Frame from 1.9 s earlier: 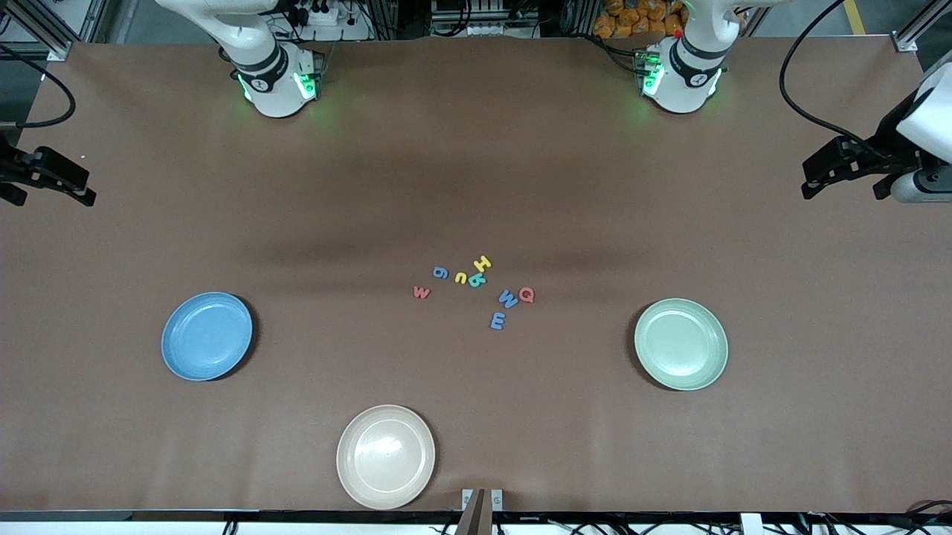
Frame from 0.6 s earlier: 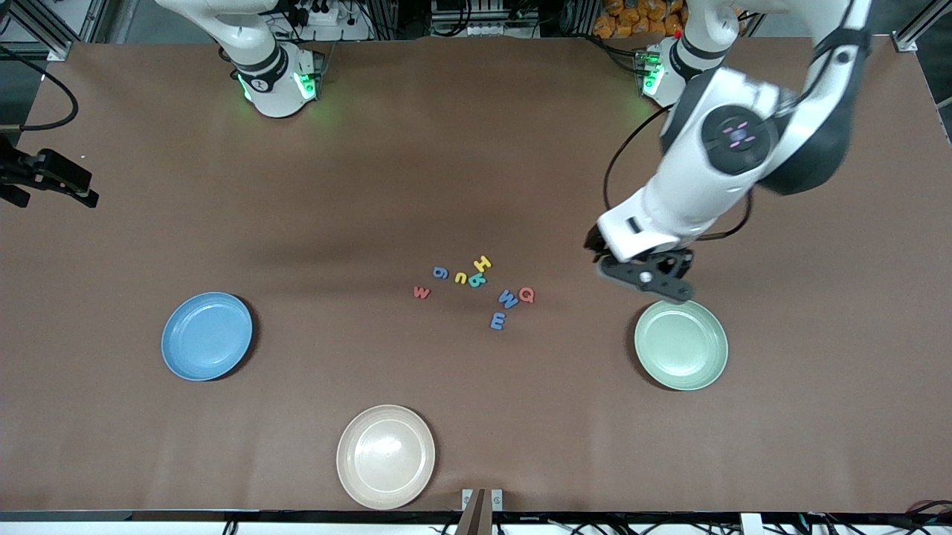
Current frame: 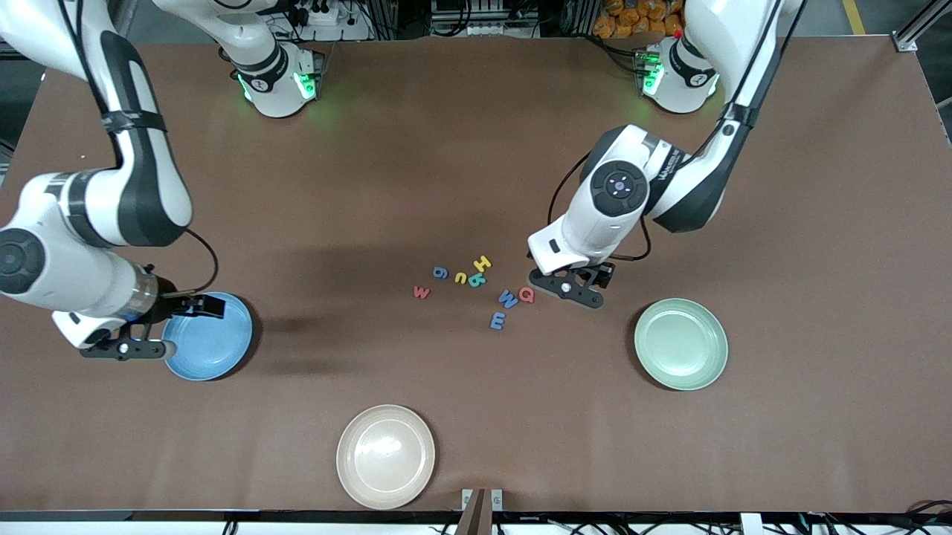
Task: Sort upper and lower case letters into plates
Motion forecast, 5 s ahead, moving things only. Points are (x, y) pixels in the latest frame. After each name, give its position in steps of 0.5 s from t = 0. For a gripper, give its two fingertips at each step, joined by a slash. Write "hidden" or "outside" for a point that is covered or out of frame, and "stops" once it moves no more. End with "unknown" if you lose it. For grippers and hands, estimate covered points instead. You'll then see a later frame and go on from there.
robot's left gripper: (541, 267)/(584, 284) (520, 275)/(561, 282) (513, 285)/(548, 289) (512, 290)/(546, 294) (512, 291)/(544, 295) (513, 294)/(541, 297) (520, 299)/(536, 301) (529, 310)/(543, 311) (585, 332)/(601, 331) (646, 347)/(662, 345) (684, 351)/(701, 350)
robot's right gripper: (171, 312)/(218, 313) (240, 320)/(283, 326) (335, 300)/(375, 309) (376, 292)/(414, 302) (401, 288)/(438, 294) (403, 288)/(435, 294) (412, 291)/(429, 295) (389, 300)/(405, 304) (282, 322)/(298, 326) (195, 325)/(212, 328) (227, 330)/(266, 331)

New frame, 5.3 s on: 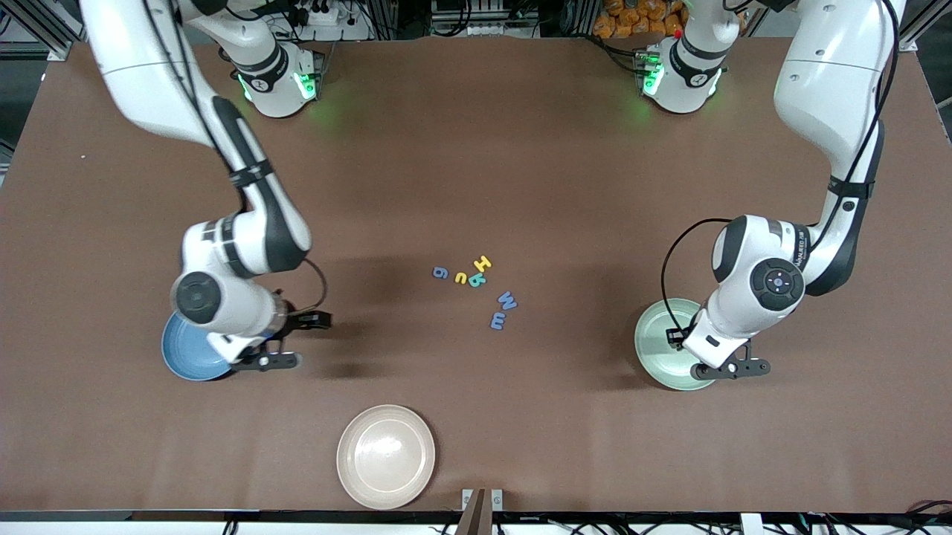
robot's left gripper: (680, 348)/(696, 346) (684, 349)/(709, 346) (685, 347)/(729, 341) (694, 332)/(743, 327) (707, 315)/(759, 309) (695, 302)/(749, 298) (666, 292)/(719, 289) (612, 282)/(662, 276) (554, 285)/(598, 275) (510, 293)/(550, 282) (503, 296)/(541, 287)
robot's right gripper: (282, 327)/(323, 325) (377, 297)/(416, 296) (419, 267)/(457, 269) (413, 269)/(450, 272) (412, 272)/(449, 275) (416, 274)/(447, 277) (426, 276)/(441, 278) (413, 290)/(427, 292) (318, 337)/(332, 339) (204, 357)/(220, 358) (171, 357)/(199, 357)

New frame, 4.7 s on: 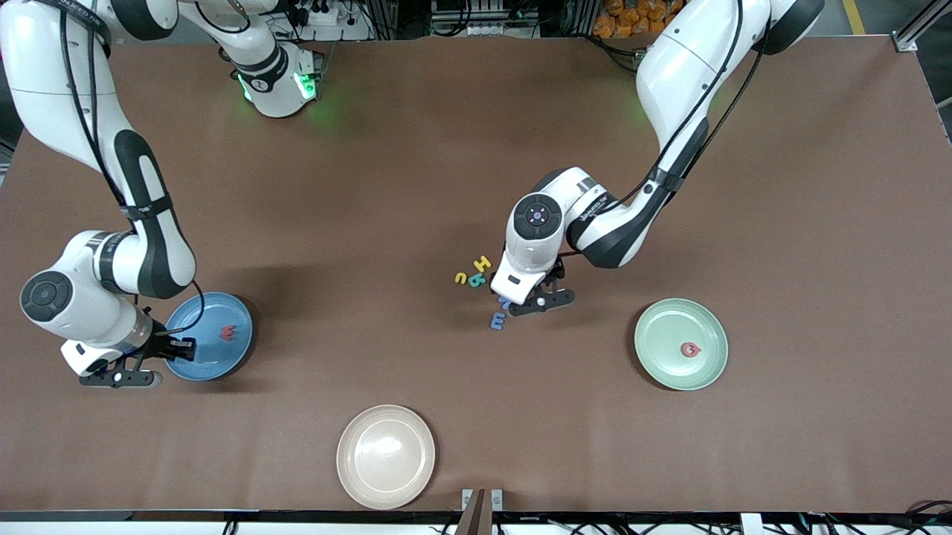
robot's left gripper: (505, 292)/(544, 283) (496, 300)/(533, 289) (492, 304)/(529, 292) (493, 305)/(529, 293) (493, 305)/(529, 294) (498, 307)/(526, 298) (510, 313)/(523, 309) (539, 327)/(554, 321) (618, 328)/(634, 324) (675, 324)/(692, 322) (685, 327)/(701, 326)
robot's right gripper: (174, 357)/(190, 357) (186, 358)/(228, 355) (260, 349)/(301, 343) (292, 337)/(332, 329) (306, 331)/(346, 323) (322, 325)/(362, 318) (336, 320)/(376, 313) (363, 314)/(401, 303) (396, 310)/(429, 288) (438, 303)/(457, 269) (457, 304)/(467, 269)

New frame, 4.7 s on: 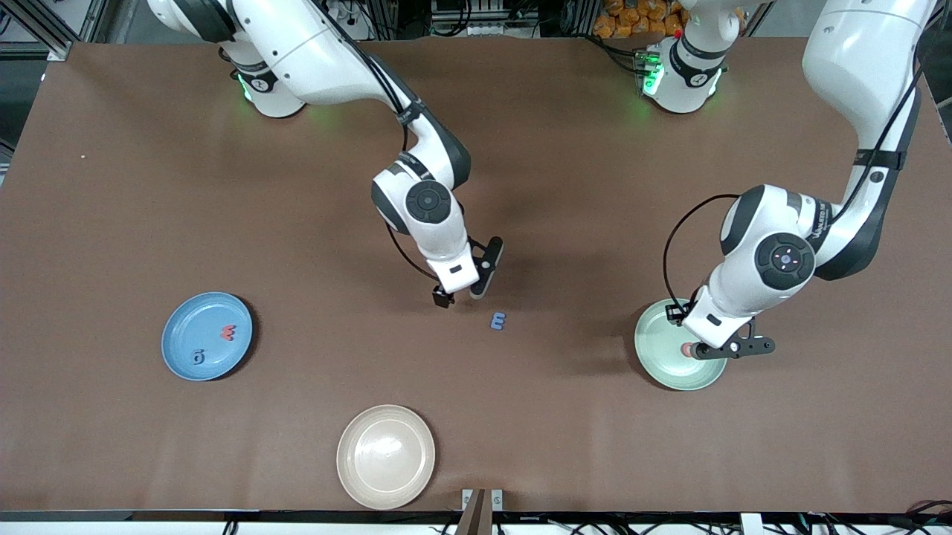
robot's left gripper: (680, 323)/(697, 321) (687, 329)/(703, 327) (682, 335)/(725, 329) (688, 324)/(736, 318) (685, 311)/(734, 304) (693, 305)/(744, 296) (695, 297)/(746, 287) (696, 293)/(748, 283) (688, 290)/(739, 281) (669, 284)/(720, 274) (620, 273)/(669, 264)
robot's right gripper: (449, 300)/(464, 266) (459, 304)/(467, 269) (454, 291)/(463, 257) (454, 294)/(466, 260) (457, 296)/(468, 262) (454, 298)/(466, 264) (454, 299)/(466, 266) (460, 290)/(464, 280) (457, 293)/(461, 283) (407, 334)/(414, 324) (291, 377)/(302, 369)

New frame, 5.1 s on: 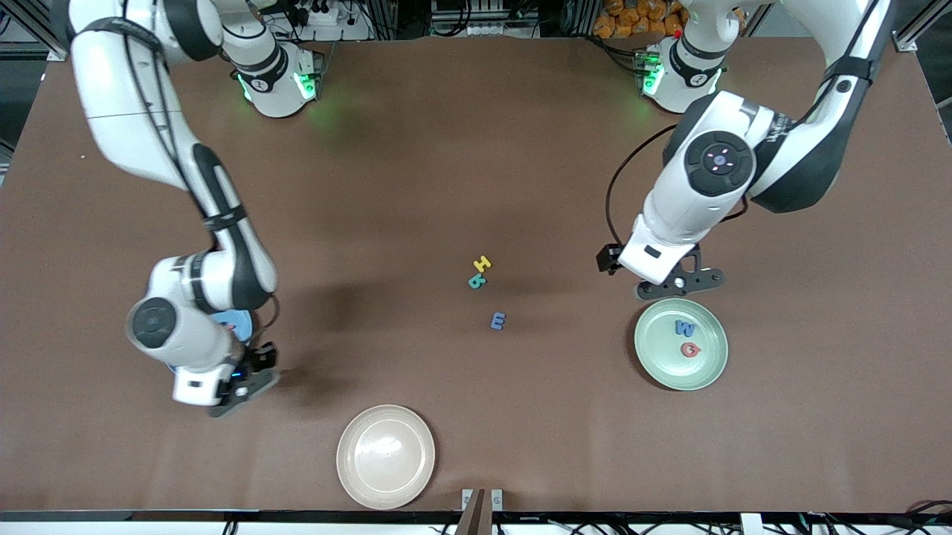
robot's left gripper: (611, 271)/(659, 262) (553, 255)/(598, 245) (503, 252)/(545, 242) (482, 252)/(522, 244) (473, 258)/(511, 250) (465, 265)/(502, 256) (468, 268)/(504, 259) (471, 268)/(503, 260) (478, 268)/(491, 264) (486, 279)/(499, 276) (551, 295)/(567, 292)
robot's right gripper: (255, 382)/(266, 375) (173, 367)/(185, 361) (147, 350)/(175, 337) (175, 358)/(216, 338) (217, 360)/(257, 341) (238, 355)/(277, 335) (245, 352)/(283, 332) (264, 350)/(301, 330) (291, 344)/(329, 327) (314, 336)/(352, 323) (348, 329)/(388, 323)

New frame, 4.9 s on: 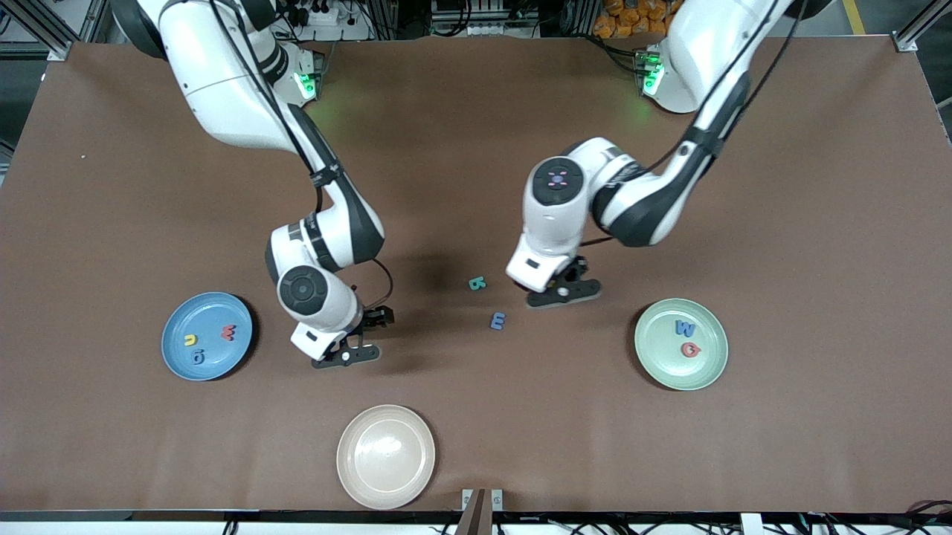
robot's left gripper: (540, 293)/(555, 290) (627, 314)/(643, 311) (677, 322)/(693, 319) (687, 324)/(702, 321) (685, 328)/(699, 325) (675, 336)/(711, 330) (670, 327)/(717, 321) (658, 313)/(706, 308) (628, 301)/(676, 296) (602, 293)/(649, 286) (565, 281)/(610, 273)
robot's right gripper: (342, 330)/(382, 323) (399, 322)/(439, 323) (451, 312)/(489, 320) (472, 310)/(510, 317) (475, 314)/(513, 319) (474, 322)/(512, 324) (473, 325)/(512, 324) (475, 326)/(511, 324) (490, 326)/(502, 326) (485, 331)/(497, 331) (446, 356)/(458, 357)

